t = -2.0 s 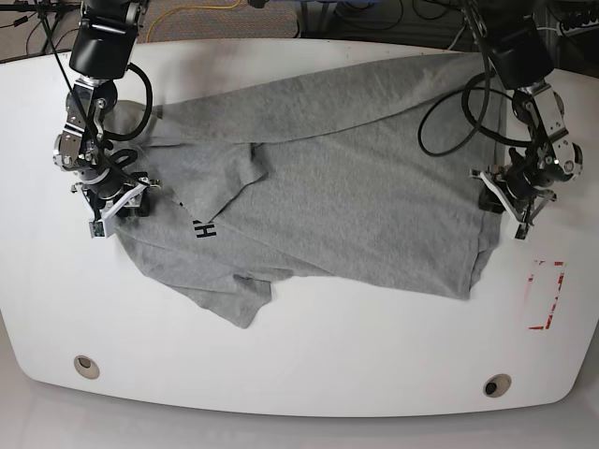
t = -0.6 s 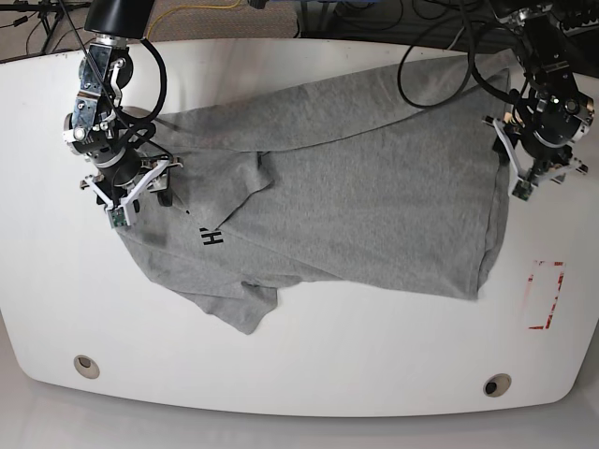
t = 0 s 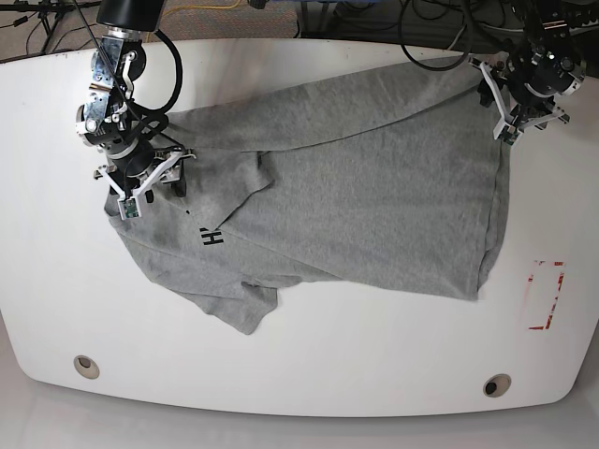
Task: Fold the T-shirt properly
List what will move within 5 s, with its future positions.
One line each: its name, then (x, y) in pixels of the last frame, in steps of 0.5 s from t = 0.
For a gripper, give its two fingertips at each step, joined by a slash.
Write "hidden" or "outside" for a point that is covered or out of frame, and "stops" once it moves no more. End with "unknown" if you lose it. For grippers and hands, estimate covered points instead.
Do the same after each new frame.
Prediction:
grey T-shirt: (325, 189) (325, 189) (325, 189) (325, 189) (325, 189) (325, 189) (325, 189) (325, 189) (323, 192) (320, 196) (317, 203)
robot's left gripper: (506, 122)/(484, 108) (500, 116)/(478, 101) (478, 111)/(459, 93) (488, 94)/(471, 75) (490, 81)/(474, 61) (503, 80)/(487, 60) (495, 65)/(492, 61) (494, 67)/(491, 64) (490, 89)/(488, 86) (511, 128)/(508, 125) (517, 166)/(514, 163)

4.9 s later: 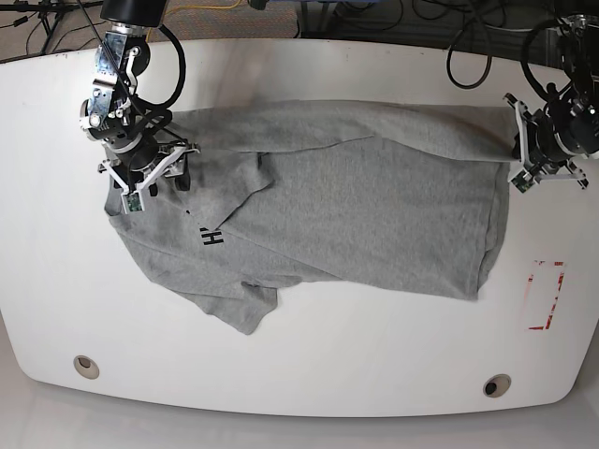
robot's left gripper: (516, 160)/(513, 157) (523, 191)/(520, 188) (531, 201)/(528, 198) (523, 215)/(520, 212) (535, 239)/(516, 222) (532, 269)/(515, 257) (538, 251)/(522, 241) (548, 240)/(532, 231) (547, 235)/(531, 225) stops
robot's right gripper: (184, 192)/(157, 196) (184, 192)/(157, 196) (184, 193)/(157, 196) (183, 196)/(156, 199) (183, 202)/(156, 206) (186, 222)/(157, 228) (227, 195)/(192, 205) (234, 203)/(200, 214) (223, 208)/(208, 212) (217, 209)/(215, 210) (216, 219)/(215, 219)

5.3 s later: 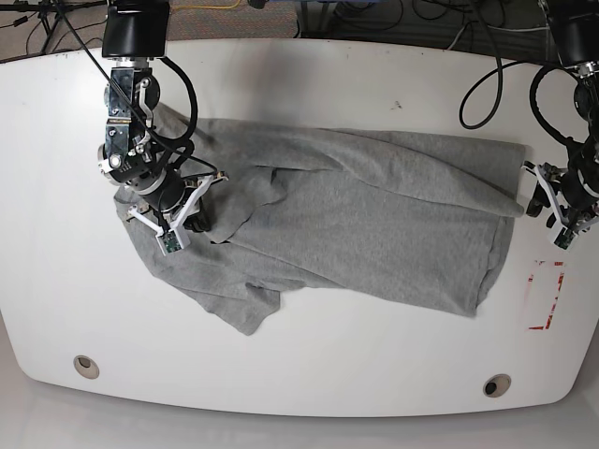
grey T-shirt: (315, 214) (314, 216) (313, 219) (312, 221) (308, 220) (305, 220) (301, 220) (296, 222) stops
robot's left gripper: (546, 229)/(530, 219) (535, 224)/(519, 214) (525, 217)/(510, 206) (512, 213)/(496, 202) (512, 212)/(496, 201) (512, 212)/(496, 201) (510, 207)/(494, 196) (509, 204)/(494, 194) (496, 201)/(481, 189) (468, 201)/(453, 188) (466, 188)/(450, 176)
robot's right gripper: (205, 229)/(204, 229) (195, 233)/(192, 234) (209, 209)/(174, 222) (191, 169)/(156, 180) (182, 155)/(148, 163) (154, 156)/(153, 156) (144, 172)/(140, 172) (134, 191)/(130, 192) (145, 202)/(115, 206) (119, 189)/(86, 193) (114, 174)/(83, 176)

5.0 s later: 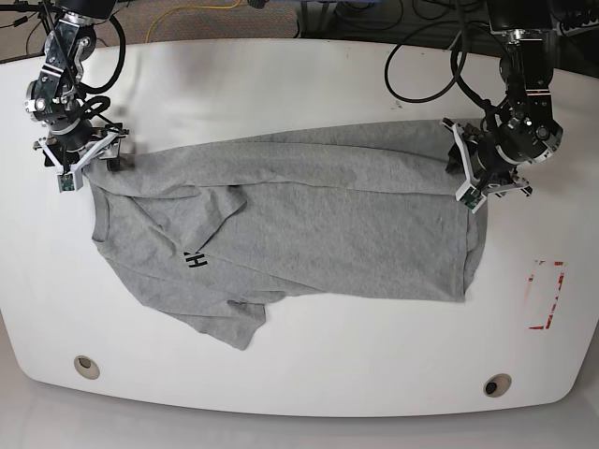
grey T-shirt: (293, 223) (293, 223) (294, 224) (300, 226) (305, 227) stops
robot's left gripper: (466, 188)/(450, 176) (466, 173)/(451, 162) (472, 177)/(458, 166) (484, 179)/(470, 167) (485, 178)/(471, 167) (488, 194)/(473, 181) (488, 208)/(472, 196) (526, 217)/(509, 209) (528, 191)/(511, 186) (520, 171)/(494, 162) (498, 157)/(474, 145)
robot's right gripper: (114, 174)/(83, 176) (119, 180)/(89, 181) (106, 188)/(104, 188) (103, 207)/(94, 207) (110, 224)/(79, 224) (109, 213)/(75, 216) (106, 192)/(74, 193) (113, 190)/(83, 188) (112, 187)/(105, 187) stops

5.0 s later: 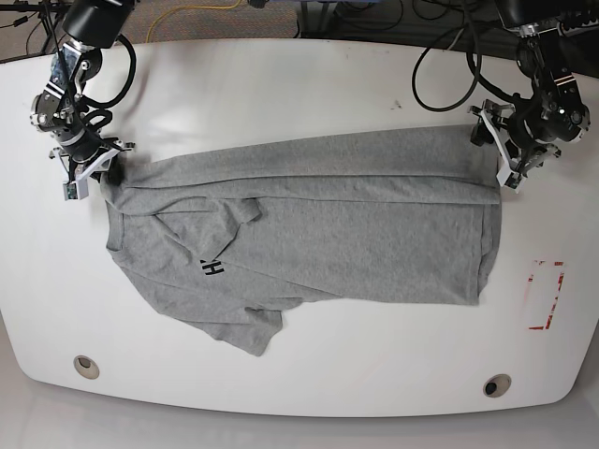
grey T-shirt: (307, 226) (307, 226) (303, 222) (314, 190) (312, 160) (319, 145) stops
robot's left gripper: (498, 157)/(474, 145) (492, 155)/(472, 146) (484, 148)/(481, 146) (503, 124)/(500, 122) (513, 105)/(510, 103) (520, 93)/(515, 89) (526, 99)/(506, 83) (543, 126)/(522, 109) (562, 205)/(538, 192) (565, 245)/(542, 237) (562, 244)/(539, 237)
robot's right gripper: (116, 186)/(109, 186) (116, 185)/(109, 185) (116, 164)/(113, 164) (126, 123)/(124, 123) (125, 84)/(123, 84) (130, 70)/(127, 71) (145, 73)/(103, 82) (144, 108)/(98, 118) (146, 176)/(101, 184) (157, 218)/(115, 224) (189, 220)/(149, 226)

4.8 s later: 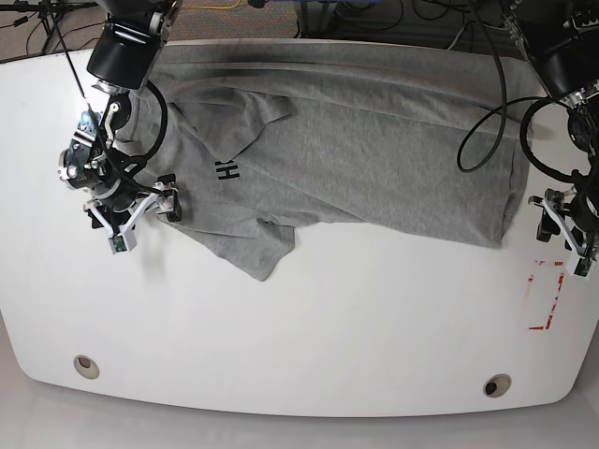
grey T-shirt: (318, 145) (318, 145) (318, 145) (319, 145) (321, 145) (321, 145) (321, 145) (324, 153) (328, 157) (330, 153) (332, 148)
robot's left gripper: (564, 248)/(541, 241) (566, 240)/(543, 233) (565, 235)/(542, 228) (554, 235)/(532, 230) (525, 236)/(502, 233) (504, 238)/(480, 234) (491, 233)/(490, 233) (500, 258)/(499, 258) (507, 267)/(506, 267) (526, 245)/(525, 245) (524, 224)/(523, 224)
robot's right gripper: (174, 223)/(134, 229) (194, 220)/(155, 226) (191, 223)/(166, 225) (184, 216)/(181, 216) (191, 211)/(188, 212) (191, 211)/(188, 212) (190, 212)/(187, 213) (183, 234)/(180, 234) (167, 237)/(164, 238) (162, 225)/(158, 226) (165, 190)/(162, 192)

